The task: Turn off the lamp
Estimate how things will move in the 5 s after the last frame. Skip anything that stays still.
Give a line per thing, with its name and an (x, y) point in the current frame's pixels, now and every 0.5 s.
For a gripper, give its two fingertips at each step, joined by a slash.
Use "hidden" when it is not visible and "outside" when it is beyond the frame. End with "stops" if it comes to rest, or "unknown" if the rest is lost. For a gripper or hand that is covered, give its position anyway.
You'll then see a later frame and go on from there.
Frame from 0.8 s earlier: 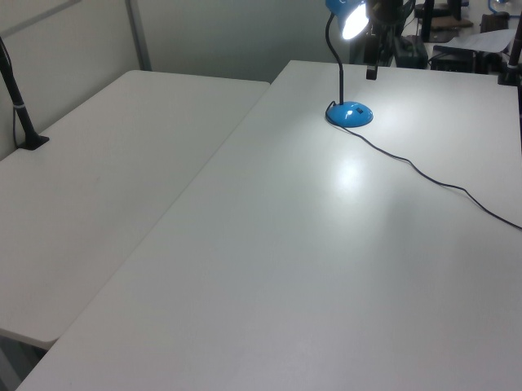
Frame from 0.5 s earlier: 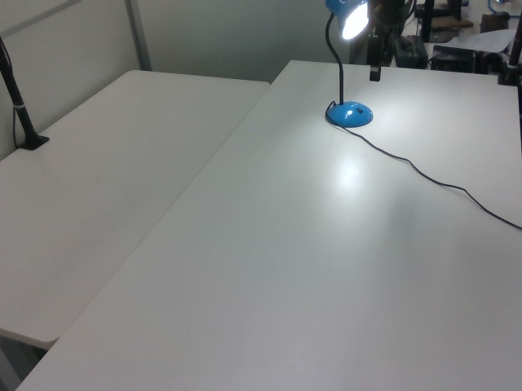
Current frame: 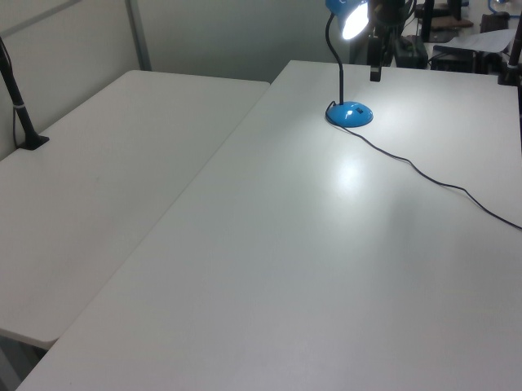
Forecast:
gripper: (386, 63)/(376, 80) (382, 76)/(381, 80) (385, 76)/(385, 76) (392, 69)/(392, 69) (381, 94)/(381, 94) (374, 105)/(374, 105) (368, 109)/(368, 109) (366, 108)/(366, 108) stops

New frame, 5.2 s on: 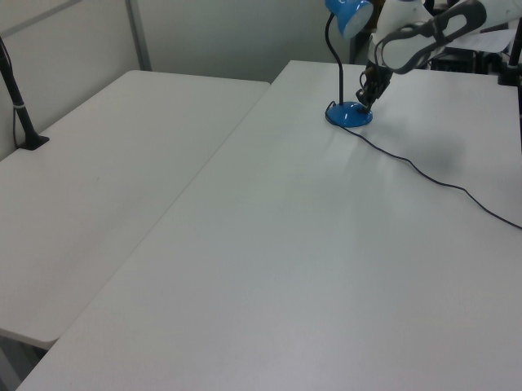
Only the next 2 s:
gripper: (365, 112)/(365, 112) (357, 119)/(357, 119) (369, 102)/(369, 102) (373, 86)/(370, 92) (381, 71)/(370, 89)

